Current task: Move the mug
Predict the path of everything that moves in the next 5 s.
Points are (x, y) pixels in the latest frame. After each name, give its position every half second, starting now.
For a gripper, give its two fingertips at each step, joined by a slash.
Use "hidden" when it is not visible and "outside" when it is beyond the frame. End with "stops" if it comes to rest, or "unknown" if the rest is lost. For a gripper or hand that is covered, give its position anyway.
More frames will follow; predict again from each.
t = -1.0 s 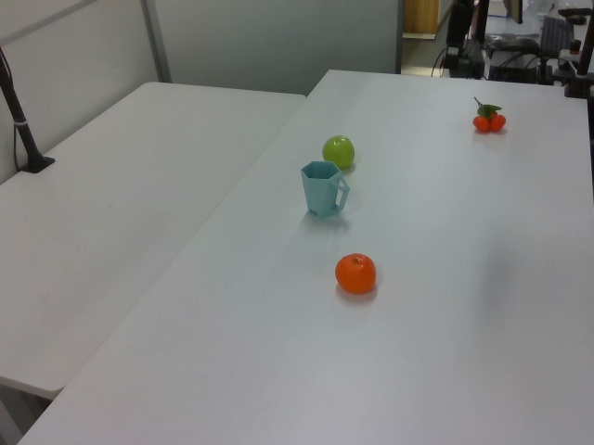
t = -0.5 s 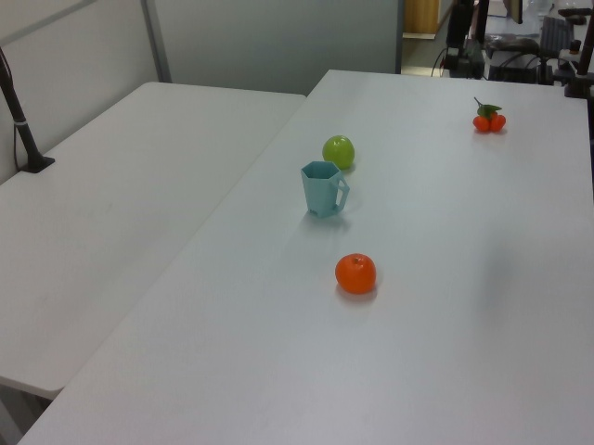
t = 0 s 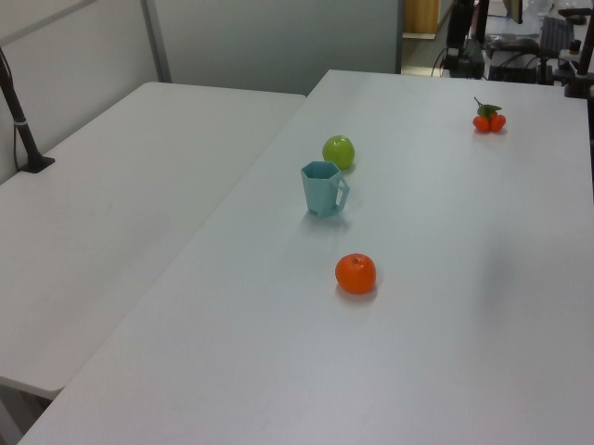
gripper: (458, 62)/(452, 75) (458, 62)/(452, 75) (453, 71)/(439, 83) (418, 91)/(393, 103) (383, 123)/(355, 136) (362, 149)/(337, 164) (352, 167)/(330, 182) (351, 180)/(333, 196) (345, 190)/(330, 203) (339, 194)/(333, 201) (338, 188)/(331, 193)

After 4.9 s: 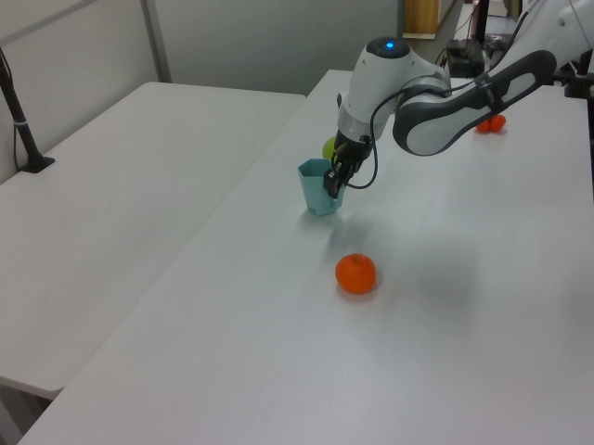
teal hexagonal mug: (321, 186) (332, 138) (368, 114) (427, 124) (465, 157) (472, 178) (468, 184) (468, 188) stops
gripper: (339, 192)/(332, 198) (343, 142)/(336, 147) (389, 111)/(383, 116) (452, 119)/(450, 125) (497, 154)/(498, 160) (496, 176)/(498, 183) (490, 184)/(491, 191) (493, 188)/(495, 199) (494, 176)/(499, 199) (484, 85)/(479, 105) (476, 64)/(465, 79)

